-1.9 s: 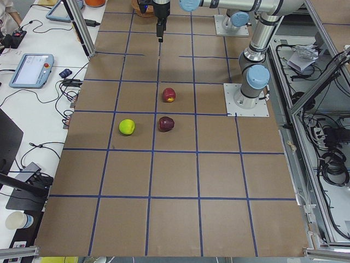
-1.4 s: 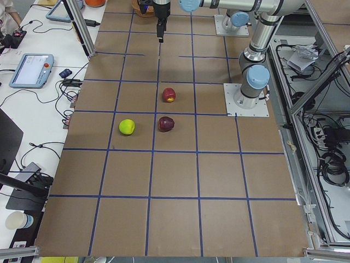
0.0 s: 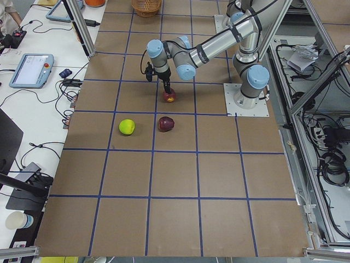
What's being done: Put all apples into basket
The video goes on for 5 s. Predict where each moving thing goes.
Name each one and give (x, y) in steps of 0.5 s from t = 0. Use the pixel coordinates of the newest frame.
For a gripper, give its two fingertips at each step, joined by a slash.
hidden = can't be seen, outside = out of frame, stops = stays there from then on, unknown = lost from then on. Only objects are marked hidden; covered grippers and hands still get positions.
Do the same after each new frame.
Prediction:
red and yellow apple: (169, 95) (169, 95) (169, 93) (166, 71) (163, 59) (161, 53) (158, 52) hidden hidden (157, 52) (157, 52)
robot's left gripper: (170, 93)/(168, 81) (170, 101)/(168, 90) (170, 100)/(169, 90) (167, 79)/(165, 71) (164, 54)/(163, 47) (161, 53)/(160, 45) (154, 53)/(155, 42) (154, 76)/(154, 65) (159, 114)/(160, 101) (162, 127)/(164, 113) (165, 129)/(166, 115)
robot's right gripper: outside outside outside outside outside outside outside (165, 4)/outside (159, 24)/(160, 17) (155, 38)/(155, 31) (155, 46)/(156, 39)

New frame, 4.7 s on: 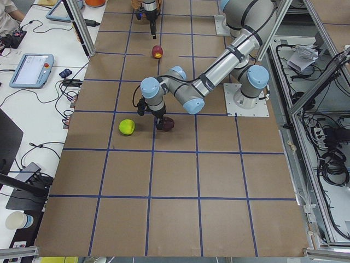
red and yellow apple: (157, 52) (157, 52) (157, 52) (157, 52) (154, 41) (150, 30) hidden hidden hidden hidden hidden
dark red apple: (166, 124) (166, 123) (165, 122) (165, 121) (166, 100) (167, 79) (166, 65) (162, 58) (159, 52) stops
robot's left gripper: (163, 128)/(164, 114) (168, 129)/(169, 115) (170, 131)/(170, 118) (166, 124)/(167, 112) (164, 96)/(165, 85) (170, 83)/(170, 72) (169, 65)/(168, 56) (165, 55)/(164, 46) (162, 55)/(161, 46) (155, 53)/(155, 42) (147, 71)/(150, 60)
robot's right gripper: (155, 41)/(156, 34) (155, 47)/(156, 41) (156, 51)/(156, 45) (156, 54)/(156, 48) (157, 55)/(157, 50) (153, 45)/(153, 40) (143, 9)/(145, 5) outside outside (149, 2)/outside (149, 4)/outside

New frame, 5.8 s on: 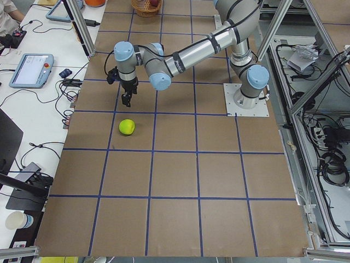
green apple: (127, 127) (127, 127) (127, 127) (127, 120) (128, 109) (128, 98) (133, 84) (141, 69) (150, 54) (154, 47) (154, 49)
robot's left gripper: (128, 110)/(134, 98) (126, 124)/(132, 112) (126, 129)/(133, 117) (123, 132)/(130, 119) (125, 133)/(131, 120) (125, 117)/(130, 105) (134, 80)/(137, 69) (143, 60)/(145, 50) (153, 51)/(153, 42) (152, 50)/(152, 40) (145, 41)/(146, 30)
robot's right gripper: (142, 4)/outside (144, 28)/(145, 21) (148, 43)/(148, 37) (153, 49)/(152, 43) (156, 52)/(155, 46) (159, 53)/(158, 47) (156, 46)/(156, 39) (150, 9)/(152, 3) outside outside outside

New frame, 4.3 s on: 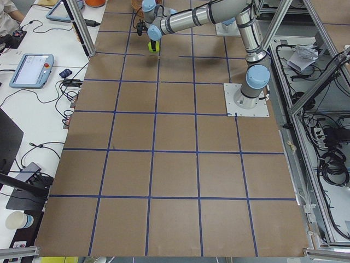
green apple: (154, 47) (154, 48) (153, 50) (153, 50) (153, 50) (153, 50) (153, 50) (153, 50) (152, 46) (147, 33) (143, 21)
robot's left gripper: (154, 51)/(154, 42) (148, 47)/(147, 36) (148, 37)/(149, 25) (158, 39)/(160, 29) (163, 44)/(164, 34) stops
robot's right gripper: outside outside outside outside (143, 17)/(147, 12) (145, 38)/(149, 33) (149, 48)/(153, 42) (152, 52)/(155, 45) (151, 55)/(154, 48) (149, 52)/(152, 45) (140, 22)/(144, 15)

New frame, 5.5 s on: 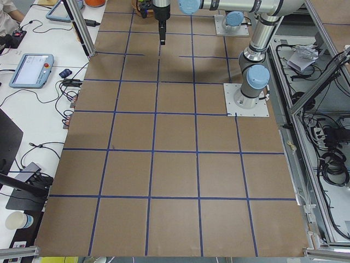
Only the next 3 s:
robot's right gripper: (140, 0)/outside (143, 1)/outside (144, 0)/outside outside outside outside outside

